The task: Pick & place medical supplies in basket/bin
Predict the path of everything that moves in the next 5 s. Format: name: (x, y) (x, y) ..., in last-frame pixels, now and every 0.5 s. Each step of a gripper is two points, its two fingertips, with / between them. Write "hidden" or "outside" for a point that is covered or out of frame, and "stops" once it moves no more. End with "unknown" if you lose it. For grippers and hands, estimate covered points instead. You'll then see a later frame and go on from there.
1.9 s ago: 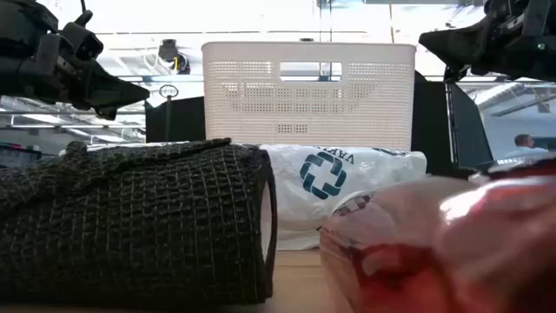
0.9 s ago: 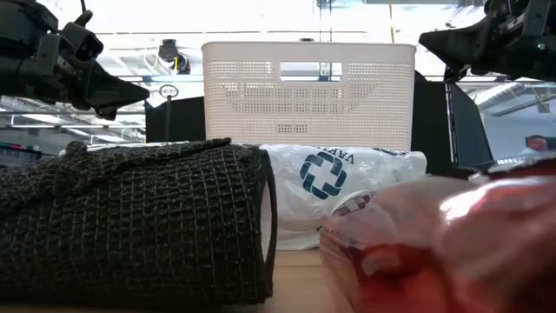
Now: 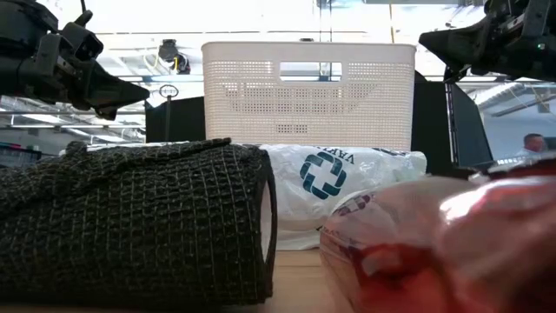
white plastic package with teal logos: (248, 196) (248, 196) (248, 196) (248, 196) (248, 196) (248, 196) (248, 196) (248, 196) (242, 196) (235, 165) (59, 48)
robot's left gripper: (160, 66)/(159, 64) (160, 65)/(159, 64) (160, 65)/(159, 64) (162, 49)/(161, 47) (162, 16)/(160, 14) (174, 5)/(167, 4) (146, 72)/(59, 102) (191, 62)/(102, 107) (192, 116)/(138, 145) (168, 31)/(167, 31) outside

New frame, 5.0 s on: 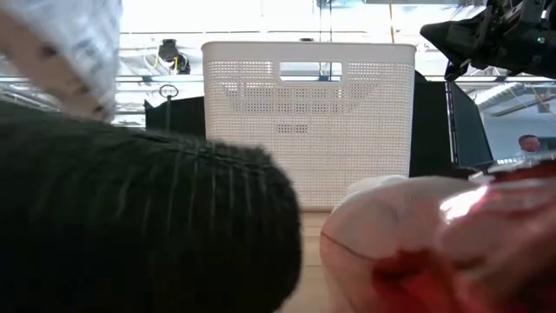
black bandage roll: (141, 221) (184, 199) (213, 184) stops
white plastic package with teal logos: (59, 48) (91, 31) (119, 18) (198, 17) hidden hidden hidden hidden hidden hidden hidden
red translucent plastic package: (456, 248) (469, 248) (478, 248) stops
robot's left gripper: outside outside outside outside (303, 40)/(303, 40) (308, 114)/(308, 114) (308, 98)/(309, 94) outside (191, 27)/(191, 27) (184, 42)/(183, 42) (184, 45)/(183, 44)
robot's right gripper: (421, 35)/(421, 35) (421, 35)/(421, 35) (421, 35)/(421, 35) (421, 38)/(421, 38) (420, 40)/(420, 40) (420, 40)/(420, 40) (420, 40)/(420, 40) (421, 35)/(421, 35) (422, 33)/(422, 33) (423, 29)/(423, 29) outside

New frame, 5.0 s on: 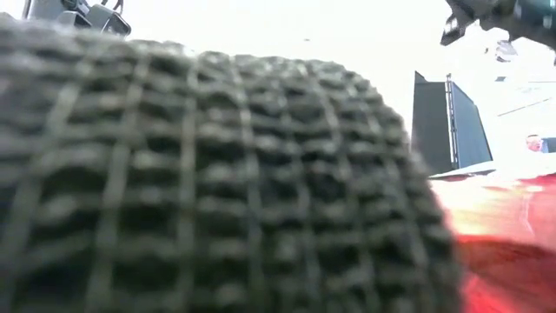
robot's left gripper: (184, 45)/(183, 44) (184, 61)/(183, 58) (183, 64)/(182, 61) (188, 39)/(187, 37) (189, 42)/(187, 40) (188, 48)/(187, 45) (187, 55)/(186, 52) stops
robot's right gripper: outside outside outside outside outside outside outside outside outside outside/(544, 108) outside

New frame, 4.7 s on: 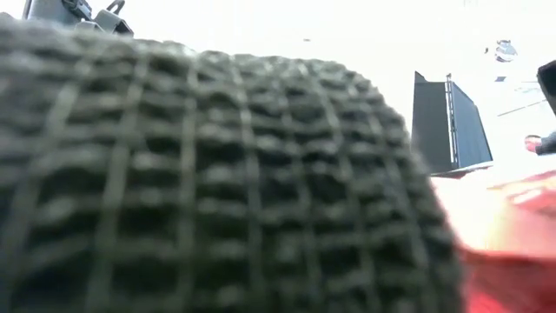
robot's left gripper: (189, 54)/(188, 52) (189, 55)/(188, 53) (191, 42)/(190, 40) (193, 43)/(192, 42) (193, 47)/(193, 47) (193, 46)/(193, 46) (193, 47)/(193, 47) stops
robot's right gripper: outside/(536, 86) outside outside outside (286, 35)/(288, 40) (264, 108)/(265, 110) (272, 123)/(271, 123) (273, 157)/(269, 155) (276, 180)/(272, 177) (277, 183)/(271, 178) (273, 131)/(269, 127)

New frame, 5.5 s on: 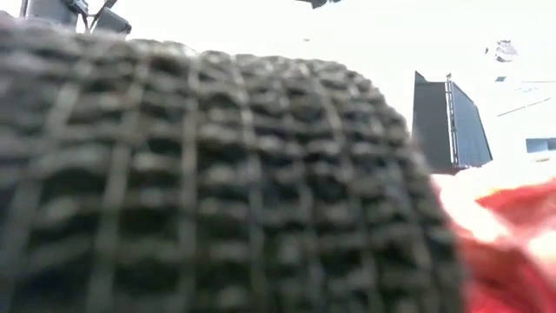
robot's left gripper: (193, 57)/(193, 56) (192, 64)/(192, 63) (192, 62)/(192, 62) (189, 77)/(189, 77) (200, 47)/(200, 46) outside outside (416, 12)/(362, 53) (414, 71)/(354, 104) (408, 123)/(345, 154) (396, 133)/(332, 159)
robot's right gripper: outside outside outside (410, 8)/(410, 8) (412, 7)/(412, 7) outside outside outside outside outside (415, 0)/(415, 0)

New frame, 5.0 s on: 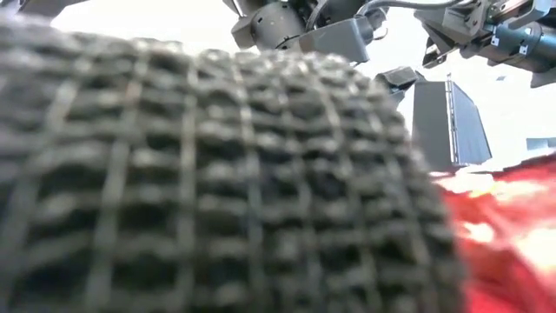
robot's left gripper: (396, 133)/(332, 159) (386, 140)/(324, 161) (366, 148)/(331, 159) (367, 142)/(335, 154) (400, 54)/(370, 65) outside outside outside (185, 14)/(185, 1) (194, 14)/outside (277, 38)/(282, 28)

